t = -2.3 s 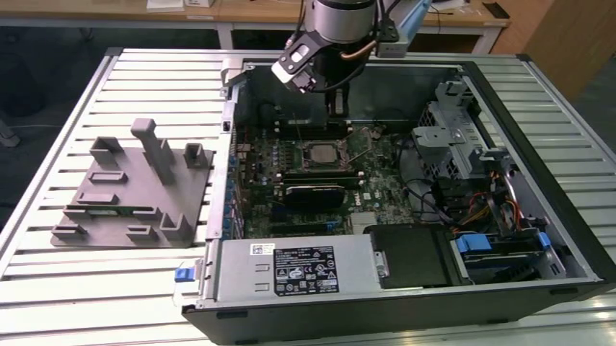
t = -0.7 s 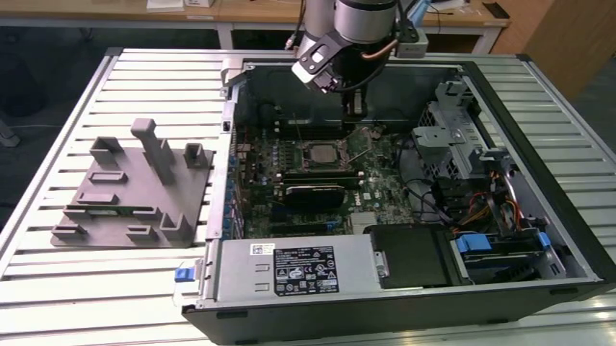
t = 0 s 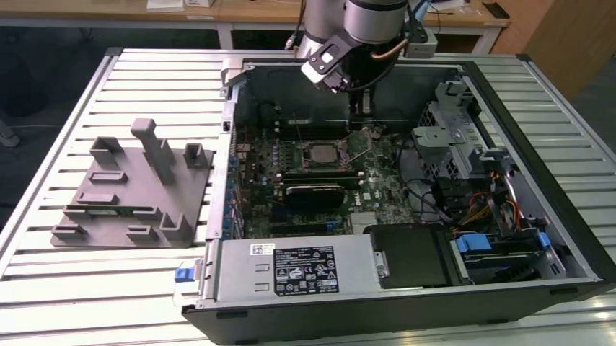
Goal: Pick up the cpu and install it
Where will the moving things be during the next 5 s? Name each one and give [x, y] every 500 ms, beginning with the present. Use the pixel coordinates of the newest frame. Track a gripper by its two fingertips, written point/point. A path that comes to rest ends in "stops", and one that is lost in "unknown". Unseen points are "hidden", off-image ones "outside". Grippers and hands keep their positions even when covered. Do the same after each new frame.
gripper: [353, 133]/[353, 132] [358, 133]/[358, 132] [363, 133]/[363, 132] [369, 132]/[369, 132] [374, 132]/[374, 132] [378, 134]/[378, 134] [378, 137]/[378, 137] [379, 141]/[379, 141] [378, 144]/[378, 144] stops

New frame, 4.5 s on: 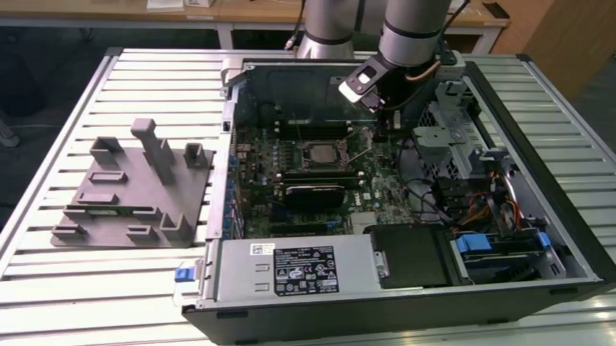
metal CPU socket retention frame: [357, 145] [356, 145] [355, 144] [350, 142] [345, 141] [336, 144] [328, 147] stops
gripper: [378, 144]/[378, 144] [376, 145]/[376, 144] [369, 145]/[369, 144] [362, 145]/[362, 145] [355, 145]/[355, 145] [347, 145]/[347, 145] [340, 145]/[340, 145] [333, 145]/[333, 145] [328, 145]/[328, 145] stops

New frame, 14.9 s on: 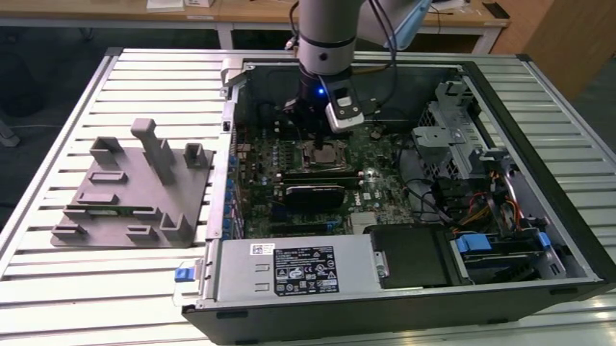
gripper: [318, 149]/[318, 149] [317, 150]/[316, 150] [315, 150]/[315, 150] [313, 152]/[313, 152] [313, 153]/[312, 153] [313, 154]/[312, 154] [312, 154]/[312, 154] [311, 155]/[311, 155] stops

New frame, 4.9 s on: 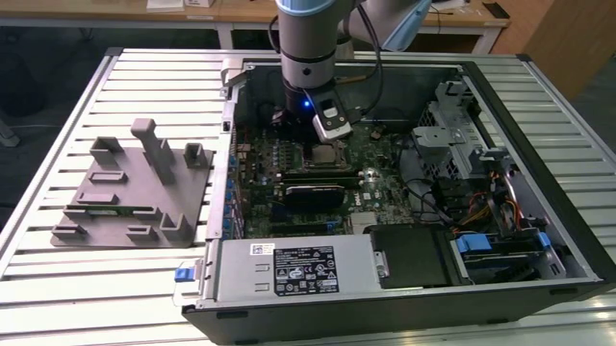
gripper: [307, 157]/[307, 157] [307, 158]/[307, 158] [307, 158]/[307, 158] [307, 158]/[307, 158] [307, 156]/[307, 156] [308, 153]/[307, 153] [308, 151]/[308, 151] [308, 150]/[308, 150] [309, 149]/[309, 149] [316, 149]/[316, 149] [323, 149]/[323, 149]

